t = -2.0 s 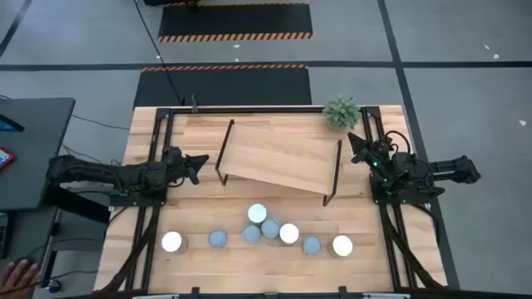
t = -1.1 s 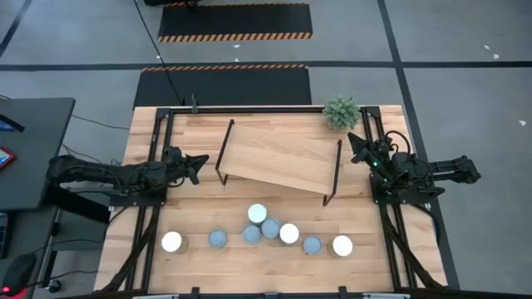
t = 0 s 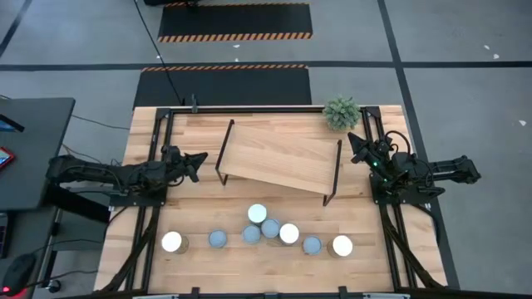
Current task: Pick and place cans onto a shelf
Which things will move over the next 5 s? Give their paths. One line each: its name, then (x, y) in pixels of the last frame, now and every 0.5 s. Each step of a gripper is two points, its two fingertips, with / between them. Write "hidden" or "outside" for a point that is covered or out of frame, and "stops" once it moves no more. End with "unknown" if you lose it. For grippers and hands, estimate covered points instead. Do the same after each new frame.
robot's left gripper: (207, 153)/(207, 154) (204, 146)/(204, 146) (201, 148)/(200, 148) (201, 154)/(198, 156) (204, 156)/(200, 163) (202, 157)/(198, 164) (202, 158)/(199, 165) (203, 159)/(200, 166) (203, 160)/(200, 166) (203, 164)/(199, 171) (204, 165)/(200, 172)
robot's right gripper: (349, 132)/(349, 132) (355, 126)/(355, 126) (368, 123)/(367, 123) (345, 138)/(345, 138) (323, 178)/(323, 178) (331, 200)/(331, 200) (358, 209)/(358, 207) (350, 237)/(351, 217) (335, 247)/(350, 231) (332, 251)/(350, 236) (332, 253)/(349, 238)

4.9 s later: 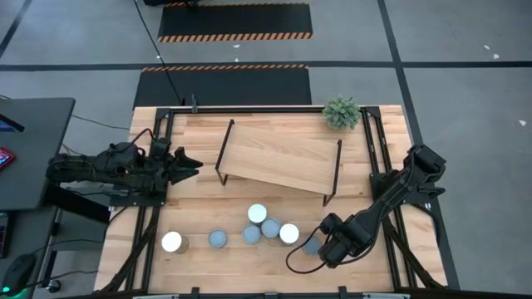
silver-topped can with yellow label: hidden hidden hidden hidden hidden (317, 145) (322, 145) (327, 145) stops
robot's right gripper: (332, 252)/(349, 237) (332, 251)/(345, 238) (339, 251)/(344, 232) (330, 217)/(329, 196) (317, 177)/(316, 157) (319, 149)/(318, 131) (325, 149)/(325, 132) (329, 152)/(329, 133) (328, 152)/(328, 130) (325, 151)/(325, 128) (307, 164)/(306, 140)

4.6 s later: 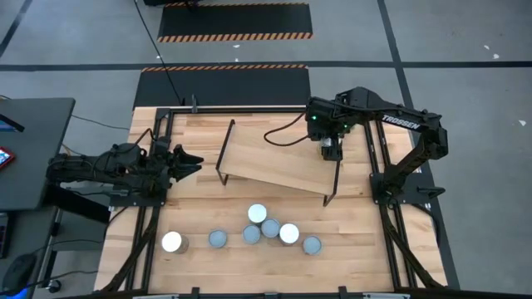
robot's right gripper: (322, 152)/(323, 129) (303, 169)/(303, 144) (292, 195)/(295, 170) (291, 230)/(293, 204) (300, 251)/(302, 224) (306, 257)/(307, 230) (287, 245)/(286, 219) (286, 246)/(282, 221) (291, 247)/(286, 223) (289, 244)/(286, 226) (290, 241)/(289, 221)

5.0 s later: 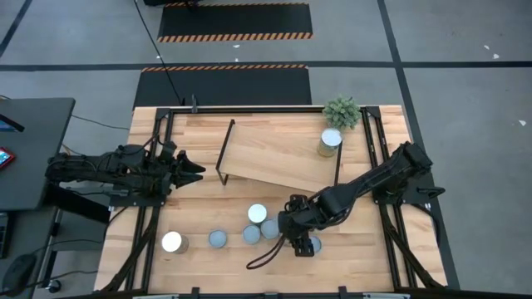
robot's left gripper: (206, 170)/(203, 177) (206, 169)/(204, 176) (206, 168)/(204, 175) (206, 168)/(204, 175) (206, 168)/(204, 175) (206, 166)/(204, 174) (206, 162)/(202, 171) (218, 173)/(215, 182) (209, 189)/(205, 200) (203, 196)/(200, 207) (203, 196)/(200, 207)
robot's right gripper: (290, 241)/(289, 221) (300, 208)/(305, 189) (322, 176)/(331, 158) (323, 179)/(331, 162) (322, 179)/(332, 159) (323, 177)/(334, 157) (321, 174)/(332, 154) (306, 172)/(317, 151) (272, 196)/(275, 171) (258, 223)/(255, 199) (254, 226)/(250, 203)

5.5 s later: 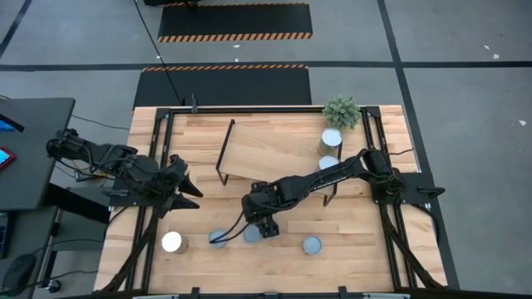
silver-topped can with tan label: hidden hidden hidden (272, 168) (293, 146) (302, 140) (307, 139) stops
robot's left gripper: (203, 196)/(200, 207) (203, 196)/(200, 207) (203, 196)/(200, 207) (203, 195)/(200, 205) (204, 192)/(202, 203) (206, 186)/(204, 197) (206, 186)/(204, 197) (206, 186)/(204, 197) (206, 186)/(204, 197) (206, 186)/(204, 197) (196, 205)/(193, 215)
robot's right gripper: (258, 226)/(254, 205) (256, 222)/(253, 204) (256, 213)/(254, 193) (268, 180)/(269, 159) (290, 148)/(296, 130) (301, 142)/(309, 126) (303, 142)/(311, 126) (305, 144)/(313, 127) (304, 144)/(314, 126) (307, 143)/(317, 124) (311, 133)/(323, 112)

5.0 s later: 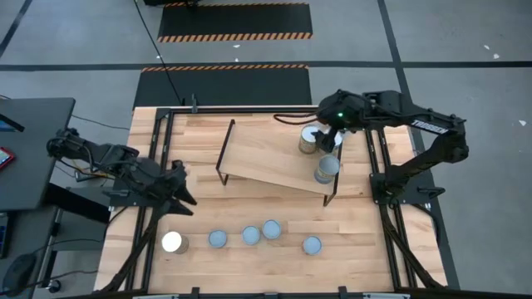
robot's left gripper: (196, 205)/(193, 215) (172, 232)/(167, 245) (172, 226)/(170, 243) (158, 234)/(155, 253) (162, 234)/(162, 253) (174, 231)/(177, 250) (182, 229)/(184, 247) (181, 227)/(186, 248) (184, 227)/(191, 248) (189, 226)/(195, 247) (190, 225)/(193, 242)

